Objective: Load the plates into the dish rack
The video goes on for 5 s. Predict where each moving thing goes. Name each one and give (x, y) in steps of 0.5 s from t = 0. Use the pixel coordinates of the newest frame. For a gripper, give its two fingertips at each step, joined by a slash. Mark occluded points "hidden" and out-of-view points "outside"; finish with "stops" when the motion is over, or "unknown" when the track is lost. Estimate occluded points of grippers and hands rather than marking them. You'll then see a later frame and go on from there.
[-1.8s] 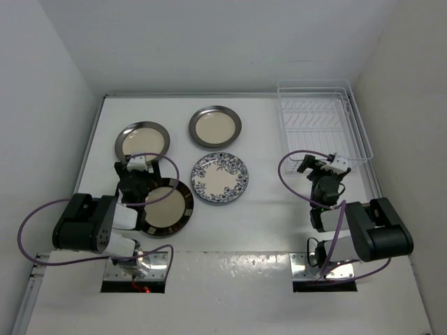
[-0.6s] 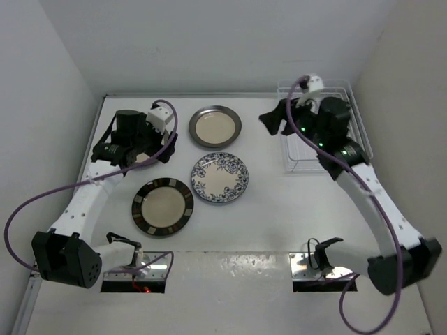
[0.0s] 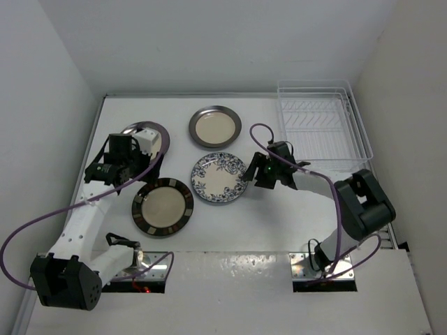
blue floral plate: (219, 177) (217, 177) (259, 141) (302, 105) (337, 81) (338, 90) (339, 100) (338, 107) (339, 105) stops
robot's left gripper: (137, 166)/(158, 174) (138, 163)/(159, 172) (141, 163)/(161, 173) (167, 155)/(180, 169) (177, 156)/(187, 170) (178, 157)/(188, 170) (178, 158)/(188, 172) (178, 158)/(188, 171) (154, 153)/(170, 164) (106, 141)/(126, 136) (107, 156)/(120, 148)
robot's right gripper: (242, 179)/(254, 184) (238, 175)/(242, 178) (241, 162)/(241, 162) (315, 86)/(315, 86) (362, 76)/(363, 76) (365, 80)/(366, 80) (371, 70)/(372, 69) (357, 92)/(357, 92) (347, 93)/(360, 92) (338, 91)/(363, 88) (313, 92)/(342, 87)

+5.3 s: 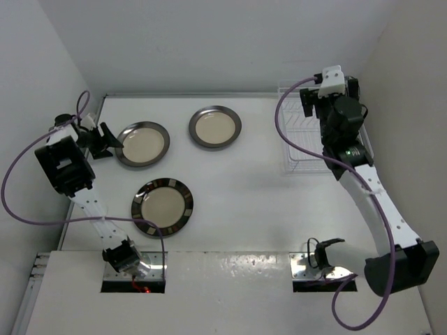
silver-rimmed cream plate: (142, 144) (144, 144) (145, 137) (144, 116) (191, 115) (204, 120) (244, 111) (336, 73) (336, 92) (332, 93) (325, 98)
robot's left gripper: (114, 155)/(124, 147) (124, 152)/(126, 150) (125, 150)/(126, 149) (118, 108)/(119, 108) (179, 101)/(179, 101) (185, 100)/(186, 101) (158, 88)/(174, 93) (128, 99)/(148, 99) (129, 101)/(149, 101) (129, 102)/(149, 103) (131, 124)/(150, 124)
robot's right gripper: (312, 93)/(343, 87) (307, 87)/(339, 78) (291, 89)/(321, 77) (238, 113)/(257, 100) (214, 120)/(230, 116) (223, 122)/(224, 122) (262, 106)/(262, 107) (363, 70)/(365, 70) (350, 93)/(352, 93) (346, 92)/(348, 92) (339, 97)/(340, 97)

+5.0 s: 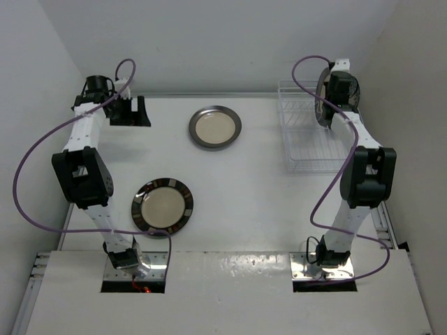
dark striped-rim plate: (163, 207) (163, 207) (163, 207) (163, 208) (170, 217) (181, 196) (194, 161) (194, 160) (193, 158) (208, 145) (265, 99)
robot's left gripper: (131, 124)/(150, 124) (133, 153)/(151, 156) (140, 159)/(155, 168) (143, 179)/(150, 189) (154, 206)/(154, 206) (163, 166)/(163, 167) (184, 141)/(184, 141) (187, 139)/(187, 140) (187, 133)/(188, 134) (185, 122)/(192, 137) (135, 86)/(157, 95)
robot's right gripper: (339, 97)/(340, 97) (333, 105)/(334, 105) (323, 105)/(349, 106) (326, 97)/(356, 98) (326, 108)/(357, 108) (297, 115)/(325, 106) (224, 149)/(237, 138) (208, 146)/(215, 140) (209, 147)/(209, 146) (215, 142)/(215, 141) (287, 81)/(288, 80)

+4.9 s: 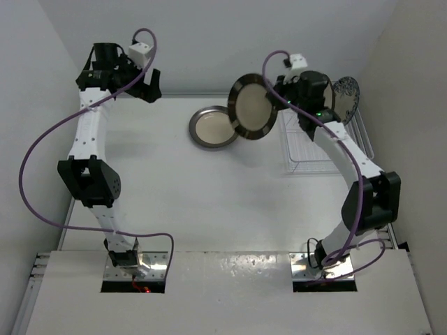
dark striped-rim plate: (253, 106) (313, 73) (317, 89) (312, 103) stops
silver-rimmed cream plate: (215, 127) (215, 127) (215, 127) (215, 127) (215, 127) (215, 127) (215, 127) (215, 127) (216, 123) (235, 112) (273, 70)
robot's left gripper: (142, 84)/(162, 95) (138, 98)/(158, 106) (139, 102)/(159, 109) (139, 104)/(159, 111) (143, 116)/(163, 122) (151, 118)/(169, 125) (152, 133)/(170, 141) (147, 140)/(166, 148) (145, 136)/(164, 145) stops
robot's right gripper: (268, 94)/(269, 94) (329, 60)/(330, 60) (329, 76)/(330, 76) (322, 93)/(323, 93) (313, 89)/(332, 88) (309, 67)/(335, 64) (238, 121)/(255, 127) (233, 125)/(244, 134) (234, 121)/(234, 122) (254, 109)/(255, 109) (297, 64)/(297, 65)

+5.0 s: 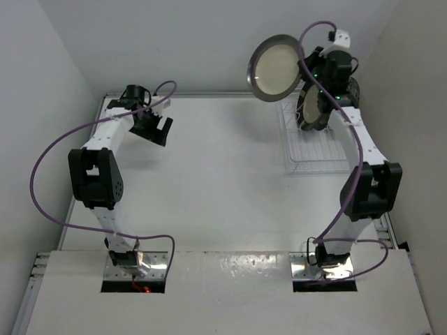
silver-rimmed cream plate: (276, 68) (385, 40) (366, 81) (353, 89) (342, 99) (335, 104) (330, 104) stops
robot's left gripper: (146, 136)/(165, 144) (148, 136)/(166, 144) (149, 136)/(167, 144) (150, 137)/(168, 145) (150, 137)/(168, 146) (150, 138)/(168, 147) (150, 138)/(168, 147) (150, 138)/(168, 147) (151, 139)/(169, 148) stops
robot's right gripper: (302, 61)/(303, 62) (414, 39)/(415, 40) (390, 73)/(391, 73) (375, 78)/(376, 78) (356, 90)/(356, 90) (349, 87)/(350, 87) (345, 95)/(346, 95) (344, 90)/(355, 90) (368, 70)/(387, 74) (328, 100)/(358, 99) (269, 170)/(288, 167)

